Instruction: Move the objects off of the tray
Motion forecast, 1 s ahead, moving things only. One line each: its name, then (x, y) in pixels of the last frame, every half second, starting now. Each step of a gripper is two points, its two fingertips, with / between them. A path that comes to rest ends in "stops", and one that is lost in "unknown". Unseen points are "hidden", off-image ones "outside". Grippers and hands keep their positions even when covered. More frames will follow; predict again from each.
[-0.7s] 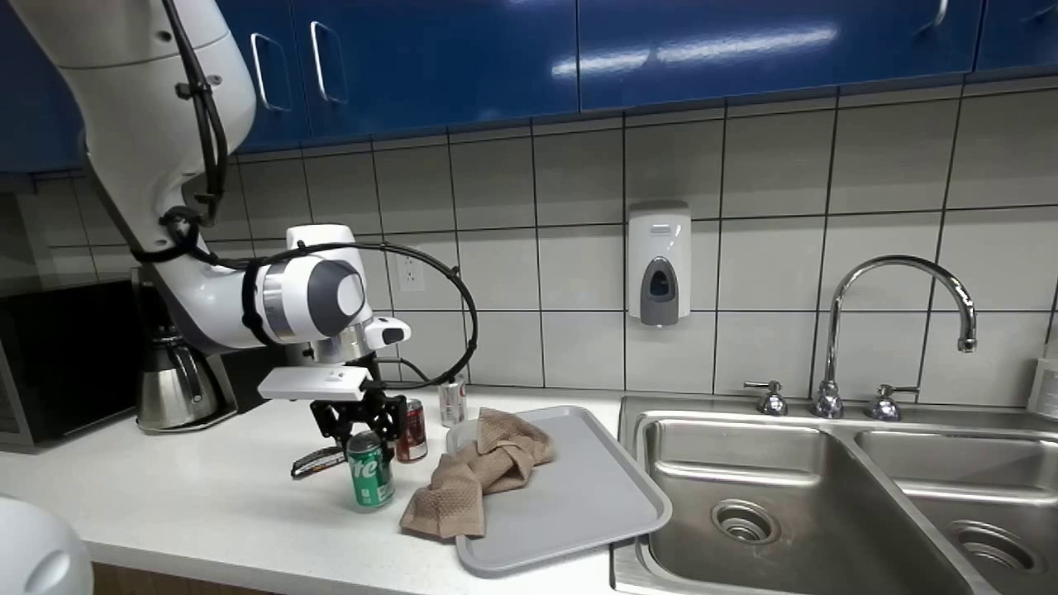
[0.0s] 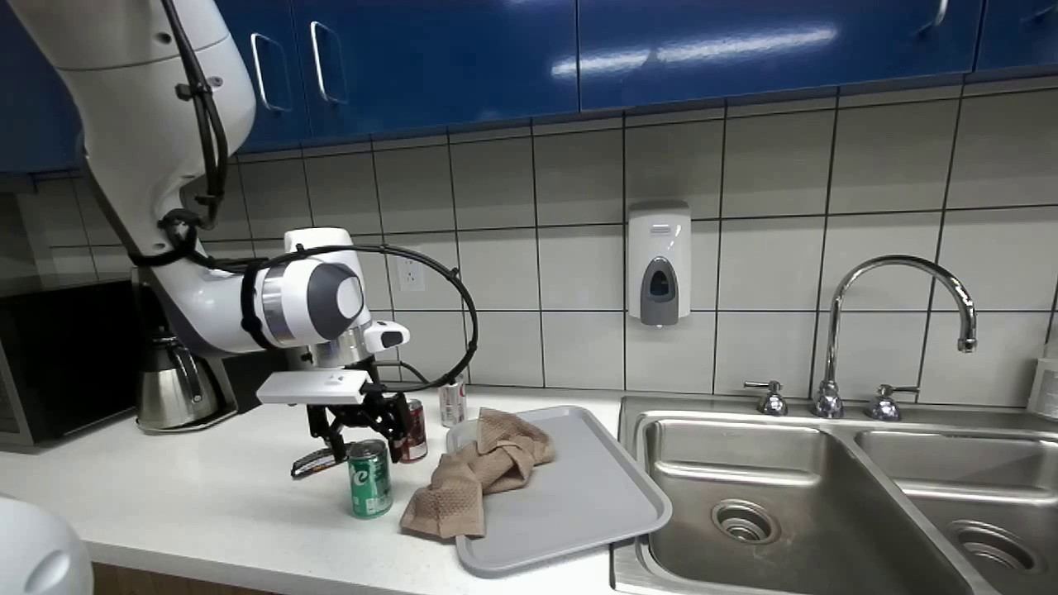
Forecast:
gripper: (396, 458)/(343, 459) (395, 446)/(342, 447) (388, 428)/(333, 431)

